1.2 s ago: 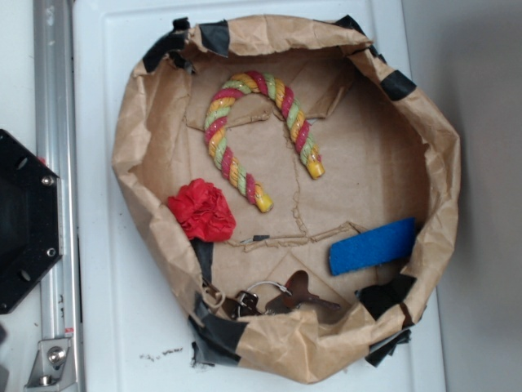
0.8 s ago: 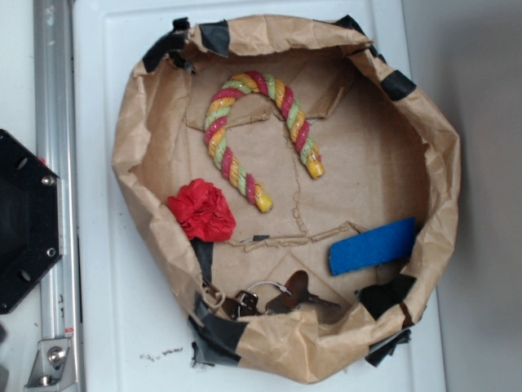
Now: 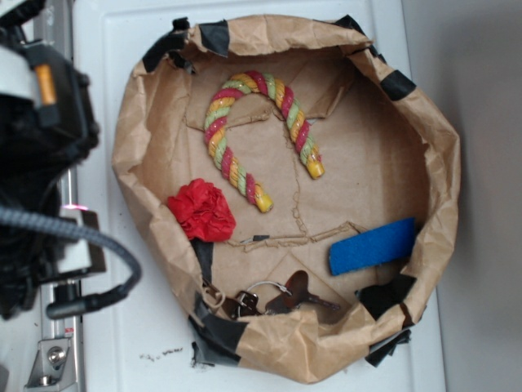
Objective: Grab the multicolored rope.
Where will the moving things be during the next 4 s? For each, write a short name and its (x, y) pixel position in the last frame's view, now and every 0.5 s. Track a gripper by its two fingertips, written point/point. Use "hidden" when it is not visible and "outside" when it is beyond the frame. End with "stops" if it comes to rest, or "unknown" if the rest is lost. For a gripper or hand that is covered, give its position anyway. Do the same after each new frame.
multicolored twisted rope: (258, 133) (258, 133) (258, 133) (258, 133) (258, 133) (262, 132) (278, 139) (283, 148) (282, 157)
black robot gripper: (77, 233)/(53, 135) (197, 229)/(160, 139) (297, 182)/(259, 108) (289, 137)/(256, 69) (281, 134)/(253, 70) (271, 122)/(252, 74) (270, 106)/(262, 83) (273, 116)/(268, 94) (271, 125)/(266, 102)

